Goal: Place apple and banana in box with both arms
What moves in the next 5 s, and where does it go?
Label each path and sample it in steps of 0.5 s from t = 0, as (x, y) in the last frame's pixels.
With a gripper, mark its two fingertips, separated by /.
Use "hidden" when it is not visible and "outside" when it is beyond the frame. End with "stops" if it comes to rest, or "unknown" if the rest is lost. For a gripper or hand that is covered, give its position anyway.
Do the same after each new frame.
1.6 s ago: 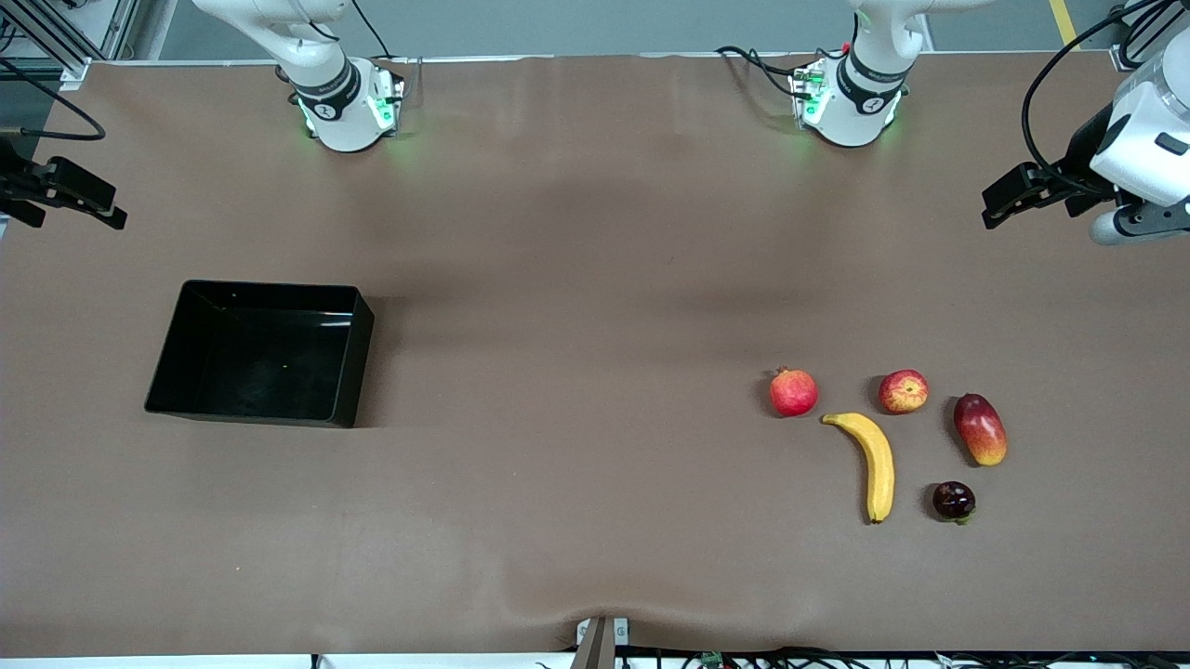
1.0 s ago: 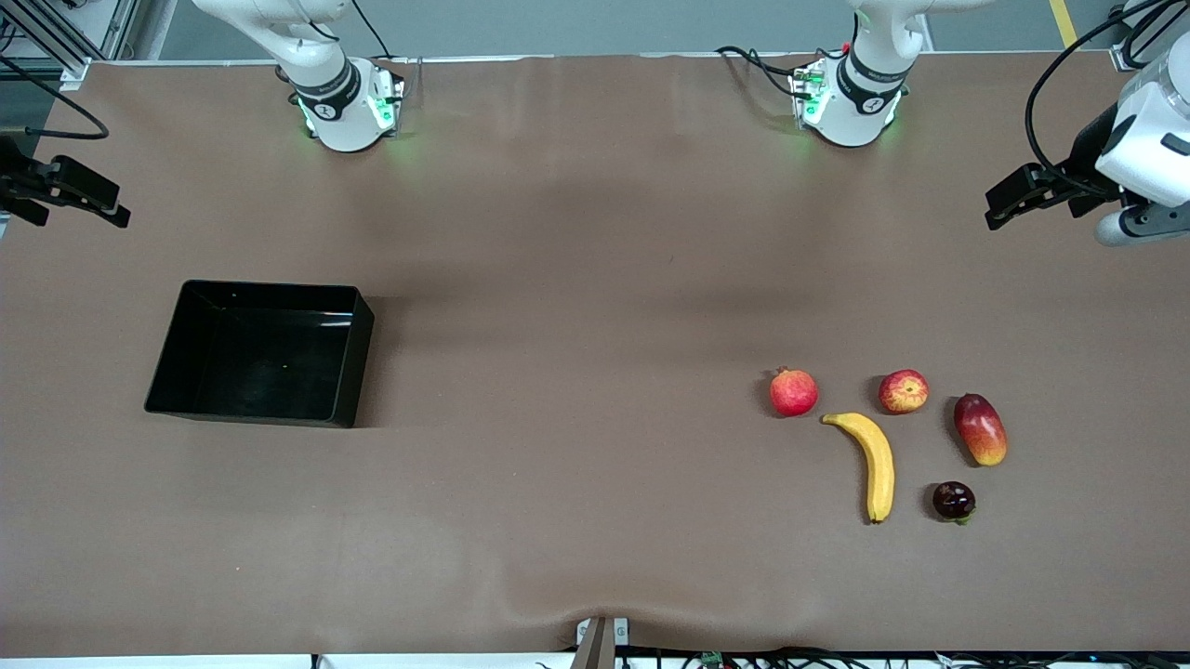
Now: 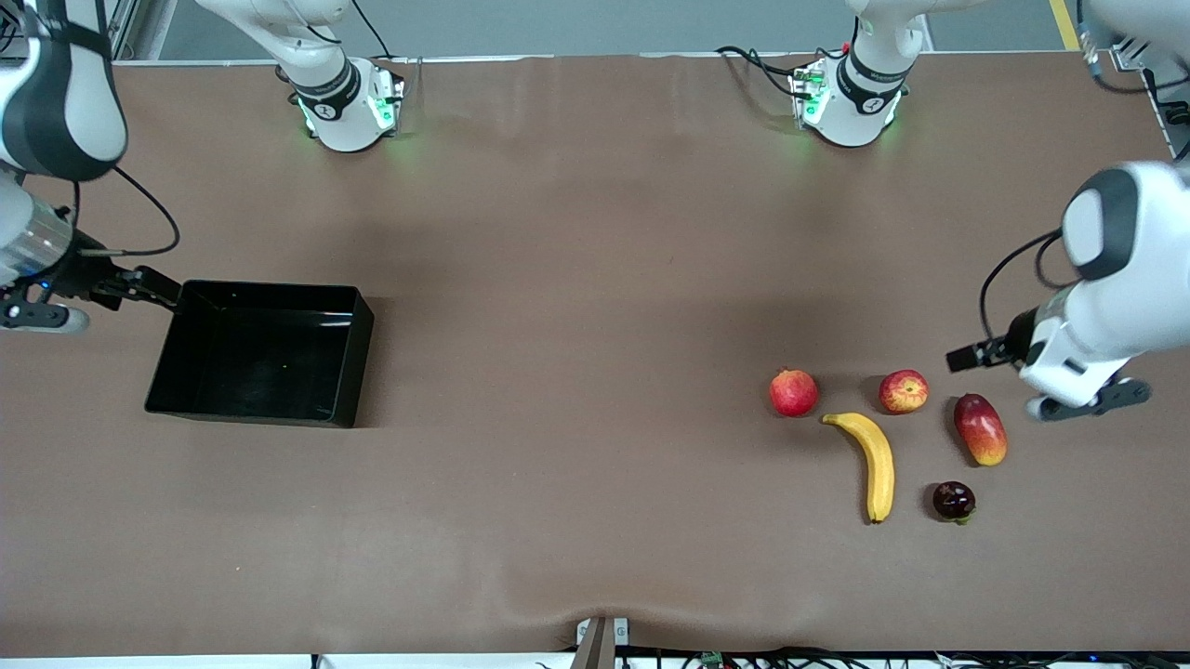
black box: (260, 353) (260, 353) (260, 353) (260, 353) (260, 353) (271, 352) (317, 347) (363, 341) (461, 340) (581, 336) (632, 335)
red-yellow apple: (904, 390) (904, 390) (904, 390) (907, 392) (921, 391) (937, 375) (945, 367) (952, 359) (947, 349) (933, 333) (873, 328)
robot's left gripper: (952, 366)/(1010, 353) (902, 404)/(951, 393) (887, 397)/(933, 387) (888, 398)/(924, 390) (908, 396)/(947, 389) (917, 379)/(960, 373) (934, 369)/(979, 363) (933, 361)/(979, 355) (932, 356)/(979, 351) (920, 334)/(969, 328) (859, 328)/(904, 318)
robot's right gripper: (119, 305)/(178, 308) (132, 336)/(187, 337) (144, 345)/(194, 343) (148, 344)/(196, 342) (155, 343)/(197, 339) (176, 348)/(182, 348) (171, 354)/(174, 353) (252, 356)/(254, 355) (370, 342)/(373, 342) (493, 324)/(496, 324) (550, 314)/(552, 314)

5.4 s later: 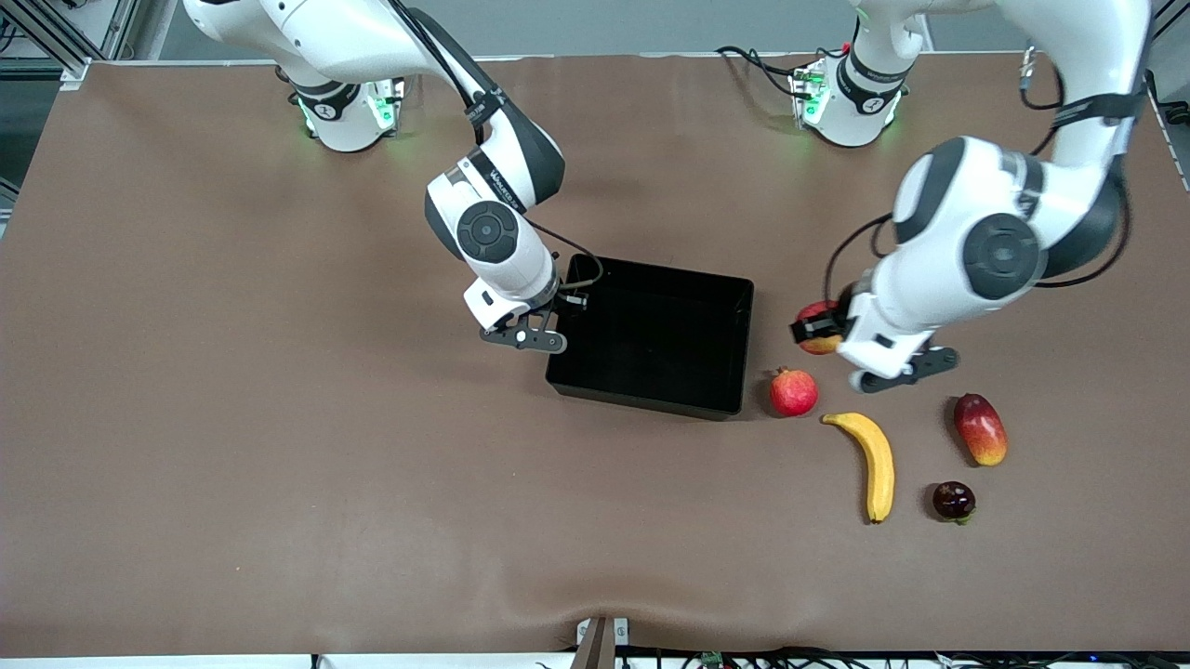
red-yellow apple: (820, 327) (748, 323) (700, 327) (689, 332) (688, 333) (688, 333) (688, 333) (688, 333) (688, 333) (688, 333) hidden
yellow banana: (870, 461) (870, 461) (870, 461) (870, 461) (870, 461) (870, 461) (870, 461) (870, 461) (875, 467) (887, 468) (832, 434)
robot's left gripper: (799, 334)/(842, 321) (720, 327)/(759, 312) (684, 335)/(720, 321) (671, 341)/(705, 327) (668, 350)/(712, 331) (719, 369)/(767, 342) (872, 422)/(918, 396) (863, 455)/(906, 434) (860, 460)/(889, 446) (882, 467)/(900, 459) (856, 438)/(877, 431)
robot's right gripper: (546, 312)/(570, 316) (508, 323)/(559, 331) (372, 347)/(427, 350) (233, 341)/(289, 335) (137, 300)/(202, 295) (56, 252)/(132, 248) (51, 236)/(123, 240) (54, 222)/(126, 230) (54, 217)/(126, 225) (40, 211)/(114, 220) (26, 199)/(102, 208)

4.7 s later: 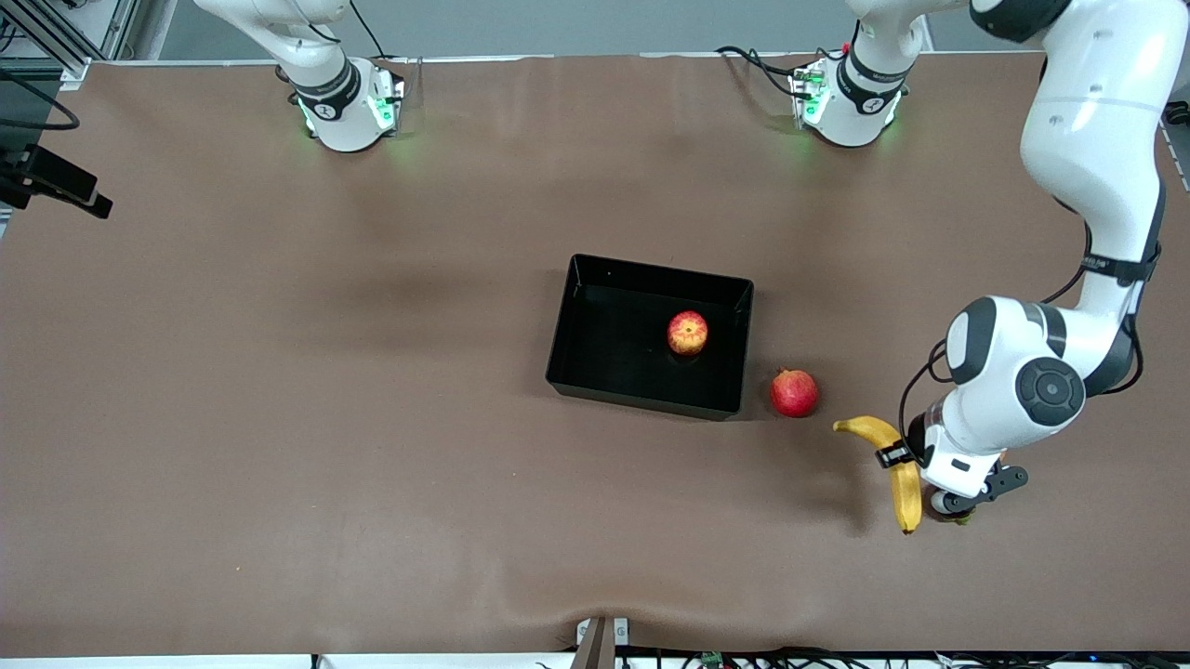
yellow banana: (892, 466) (791, 413) (690, 360) (658, 346) (628, 333) (621, 341) stops
robot's left gripper: (884, 461)/(903, 453) (809, 418)/(831, 410) (685, 356)/(706, 349) (637, 316)/(658, 309) (627, 319)/(647, 314) (619, 333)/(639, 329) (616, 337)/(635, 334) (599, 346)/(644, 339) (651, 382)/(706, 366) (796, 404)/(858, 386) (907, 360)/(975, 341)

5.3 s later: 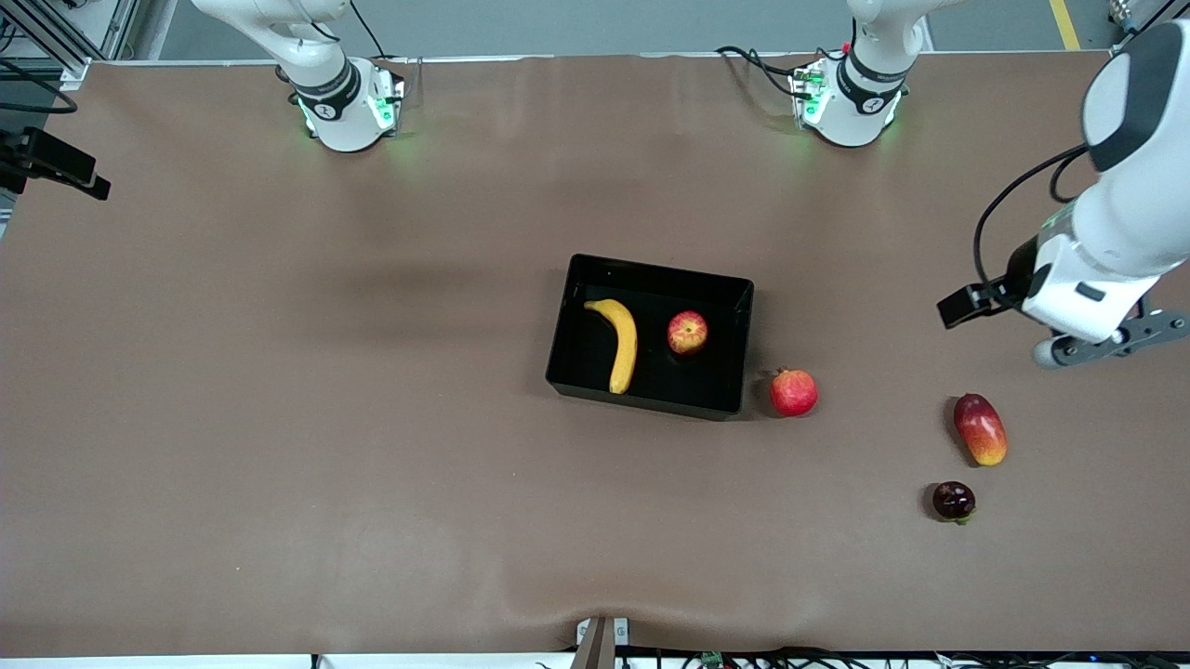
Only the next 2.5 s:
robot's left gripper: (948, 321)/(1016, 303) (988, 276)/(1062, 261) (990, 228)/(1066, 217) (989, 217)/(1066, 209) (999, 217)/(1076, 210) (1000, 217)/(1077, 210)

